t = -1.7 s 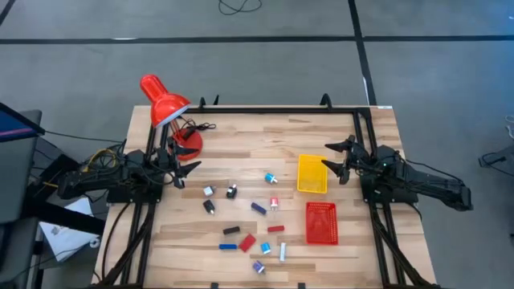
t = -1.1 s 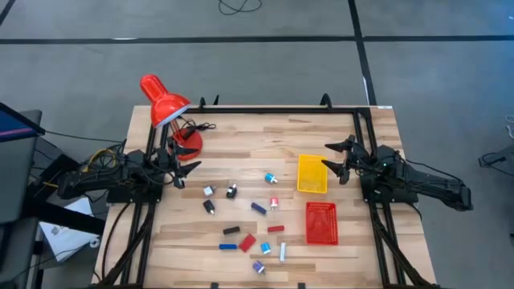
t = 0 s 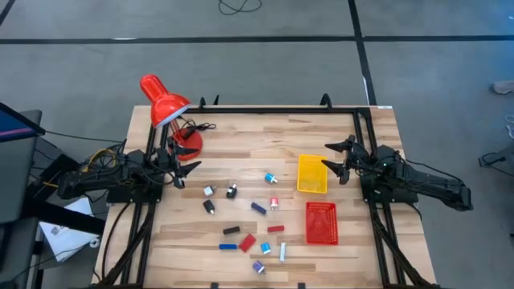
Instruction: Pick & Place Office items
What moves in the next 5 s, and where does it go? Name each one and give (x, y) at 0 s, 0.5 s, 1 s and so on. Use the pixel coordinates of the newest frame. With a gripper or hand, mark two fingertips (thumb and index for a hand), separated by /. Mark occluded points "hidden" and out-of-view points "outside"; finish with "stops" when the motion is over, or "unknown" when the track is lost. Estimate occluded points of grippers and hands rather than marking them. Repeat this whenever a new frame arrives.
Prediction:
human hand: outside outside outside outside outside outside outside (508, 10)/(500, 24) (511, 55)/(509, 68) outside outside
robot's right gripper: (321, 160)/(324, 146) (321, 160)/(324, 146) (321, 160)/(325, 145) (322, 159)/(324, 147) (321, 160)/(324, 147) (323, 153)/(327, 140) (323, 149)/(329, 137) (322, 146)/(328, 133) (302, 145)/(310, 131) (289, 155)/(295, 141) (283, 160)/(289, 146)

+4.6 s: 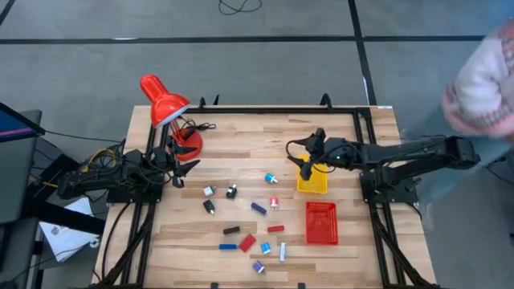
robot's right gripper: (287, 157)/(293, 143) (283, 160)/(289, 146) (281, 159)/(288, 145) (282, 154)/(289, 142) (282, 154)/(289, 142) (282, 154)/(289, 142) (282, 154)/(289, 142) (282, 155)/(289, 142) (282, 155)/(289, 142) (277, 168)/(281, 153) (267, 174)/(272, 160)

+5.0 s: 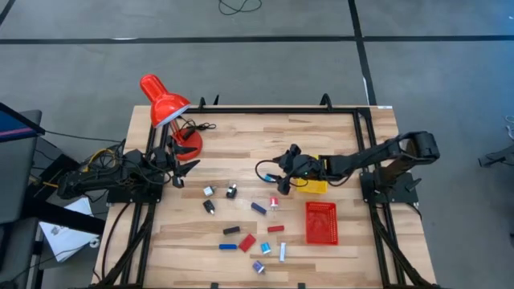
robot's right gripper: (267, 174)/(272, 160) (270, 171)/(276, 158) (269, 173)/(276, 160) (270, 181)/(276, 168) (270, 183)/(275, 171) (268, 185)/(274, 172) (269, 183)/(273, 174) (274, 180)/(276, 175) (311, 169)/(314, 163) (321, 166)/(321, 160) (318, 166)/(315, 160)

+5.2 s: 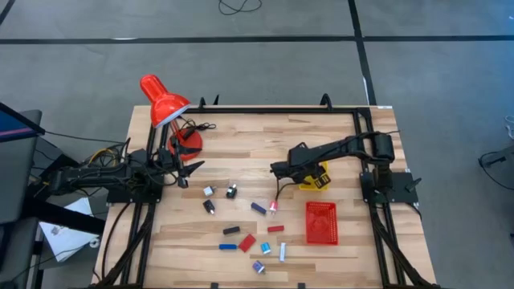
robot's right gripper: (319, 166)/(315, 160) (317, 165)/(314, 161) (318, 166)/(315, 162) (312, 162)/(310, 157) (273, 187)/(271, 174) (267, 211)/(268, 195) (272, 213)/(274, 198) (273, 213)/(275, 199) (273, 210)/(274, 200) (274, 209)/(275, 201) (268, 201)/(267, 193)

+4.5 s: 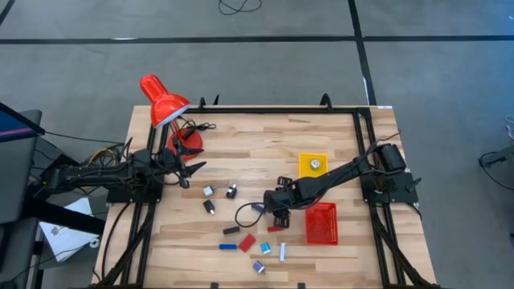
pink and white plug adapter: hidden hidden hidden (259, 189) (260, 176) (260, 166) (260, 162) stops
robot's left gripper: (204, 151)/(207, 162) (205, 149)/(207, 159) (233, 155)/(235, 166) (258, 162)/(258, 173) (248, 162)/(247, 176) (254, 159)/(254, 176) (256, 153)/(258, 169) (259, 149)/(261, 164) (261, 152)/(262, 164) (261, 154)/(262, 161) (262, 156)/(262, 164)
robot's right gripper: (274, 209)/(275, 201) (268, 201)/(267, 193) (262, 191)/(261, 184) (260, 192)/(259, 186) (253, 180)/(253, 173) (260, 172)/(259, 166) (259, 166)/(259, 161) (258, 163)/(259, 159) (258, 164)/(259, 159) (258, 164)/(259, 159) (259, 169)/(258, 161)

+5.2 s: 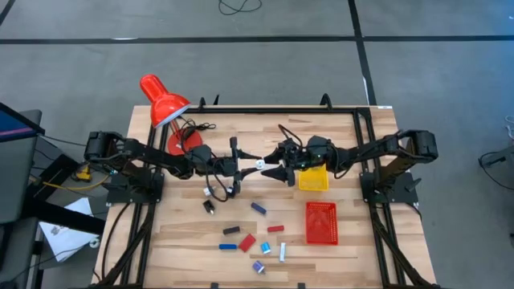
pink and white plug adapter: (260, 164) (258, 161) (251, 157) (251, 157) (251, 157) hidden hidden hidden hidden hidden hidden
robot's left gripper: (262, 159)/(262, 167) (257, 155)/(257, 163) (250, 153)/(252, 159) (250, 153)/(252, 159) (250, 153)/(252, 159) (250, 152)/(252, 159) (249, 150)/(253, 162) stops
robot's right gripper: (261, 172)/(259, 161) (264, 161)/(266, 152) (262, 156)/(268, 146) (253, 156)/(261, 146) (245, 158)/(254, 149) (248, 157)/(252, 152) (259, 158)/(263, 153) (301, 166)/(305, 161) stops

